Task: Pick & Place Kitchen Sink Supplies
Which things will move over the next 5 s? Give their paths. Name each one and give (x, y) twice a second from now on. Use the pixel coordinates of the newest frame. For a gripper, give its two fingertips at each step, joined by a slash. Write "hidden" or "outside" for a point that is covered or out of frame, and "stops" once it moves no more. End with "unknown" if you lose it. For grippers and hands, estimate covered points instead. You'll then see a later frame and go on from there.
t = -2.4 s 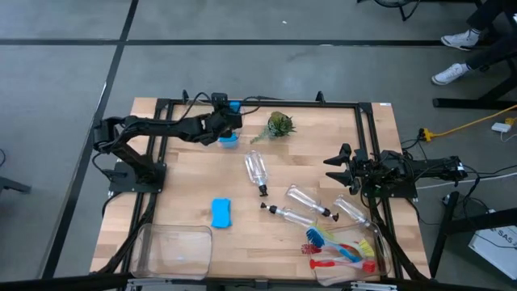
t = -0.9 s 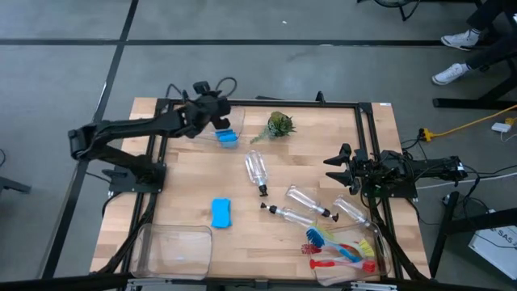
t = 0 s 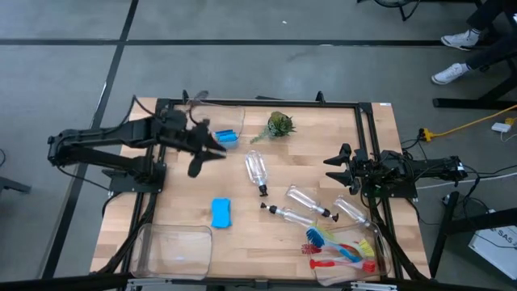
robot's left gripper: (227, 153)/(226, 158) (221, 187)/(220, 191) (220, 198)/(219, 202) (221, 200)/(219, 204) (222, 201)/(222, 203) (222, 201)/(222, 202) (223, 200)/(223, 203) (224, 196)/(223, 201) (223, 197)/(222, 201) (222, 203)/(221, 207) (223, 205)/(223, 205)

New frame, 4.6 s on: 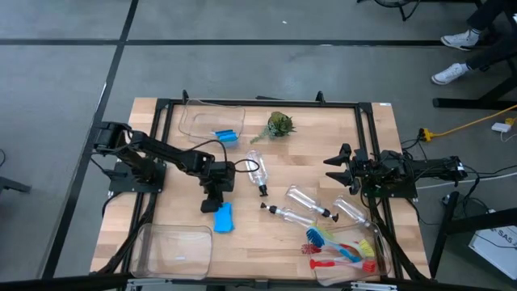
blue sponge: (223, 217) (226, 204) (230, 192) (230, 158) (226, 114) (212, 107) (220, 117) stops
robot's left gripper: (222, 203)/(222, 207) (222, 205)/(222, 205) (226, 187)/(226, 188) (225, 147)/(225, 147) (214, 109)/(214, 109) (207, 103)/(207, 104) (216, 112)/(216, 112) (222, 115)/(222, 116) (224, 117)/(225, 120) (225, 113)/(227, 119) (236, 147)/(236, 153)

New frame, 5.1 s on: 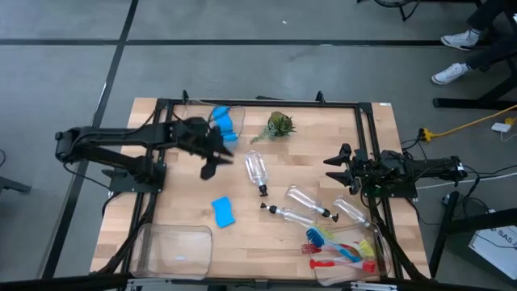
blue sponge: (223, 212) (223, 212) (223, 212) (223, 212) (225, 214) (221, 199) (218, 153) (216, 107) (217, 116) stops
robot's left gripper: (234, 159)/(233, 164) (224, 194)/(223, 199) (219, 195)/(219, 200) (220, 195)/(219, 201) (223, 203)/(222, 207) (221, 194)/(221, 194) (219, 146)/(219, 146) (211, 102)/(211, 102) (222, 108)/(222, 108) (221, 110)/(221, 113) (221, 109)/(224, 117)

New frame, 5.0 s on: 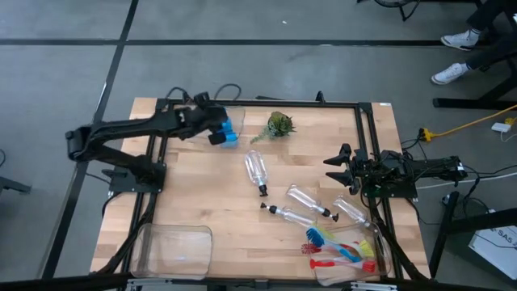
clear plastic bin: (172, 251) (172, 251) (172, 251) (172, 251) (172, 251) (172, 251) (175, 243) (177, 235) (182, 224) (197, 203) (215, 187)
robot's left gripper: (221, 109)/(224, 117) (232, 140)/(232, 147) (241, 167)/(238, 174) (223, 189)/(220, 196) (190, 225)/(187, 232) (177, 238)/(175, 242) (182, 231)/(182, 232) (186, 229)/(186, 229) (203, 213)/(203, 214) (226, 198)/(226, 198) (250, 170)/(250, 170)

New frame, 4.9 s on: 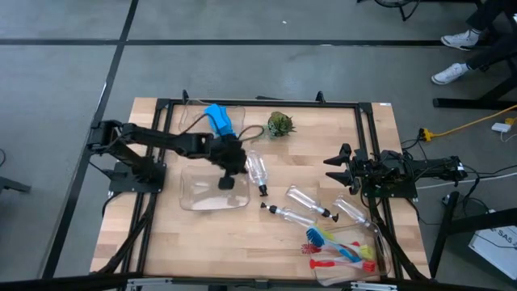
clear plastic bin: (215, 187) (217, 187) (217, 187) (217, 187) (217, 187) (217, 187) (217, 187) (215, 187) (206, 190) (198, 191) (197, 191)
clear pump bottle: (257, 171) (258, 171) (258, 171) (257, 171) (257, 171) (257, 171) (257, 171) (254, 172) (242, 174) stops
robot's left gripper: (247, 173)/(247, 173) (260, 168)/(260, 168) (274, 152)/(274, 152) (281, 149)/(281, 149) (278, 170)/(278, 170) (278, 172)/(277, 174) (280, 168)/(280, 170) (266, 173)/(267, 175) (254, 175)/(255, 178) (244, 177)/(243, 180) (256, 173)/(256, 177)

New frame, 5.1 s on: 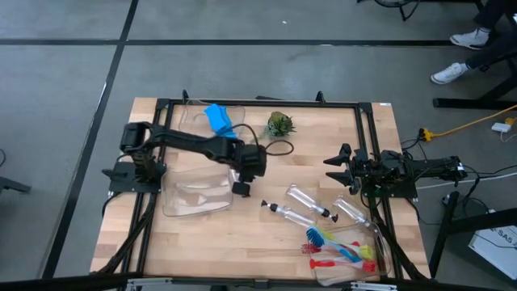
clear pump bottle: (238, 174) (239, 174) (240, 174) (240, 173) (240, 173) (244, 175) (251, 176) (247, 176) (243, 175) (240, 175) (238, 175)
robot's left gripper: (255, 175)/(254, 178) (253, 173)/(252, 178) (234, 170)/(234, 172) (252, 167)/(252, 167) (238, 167)/(238, 167) (238, 172)/(238, 172) (277, 165)/(277, 165) (266, 181)/(266, 181) (268, 174)/(264, 180) (247, 178)/(244, 185) (233, 181)/(230, 186)

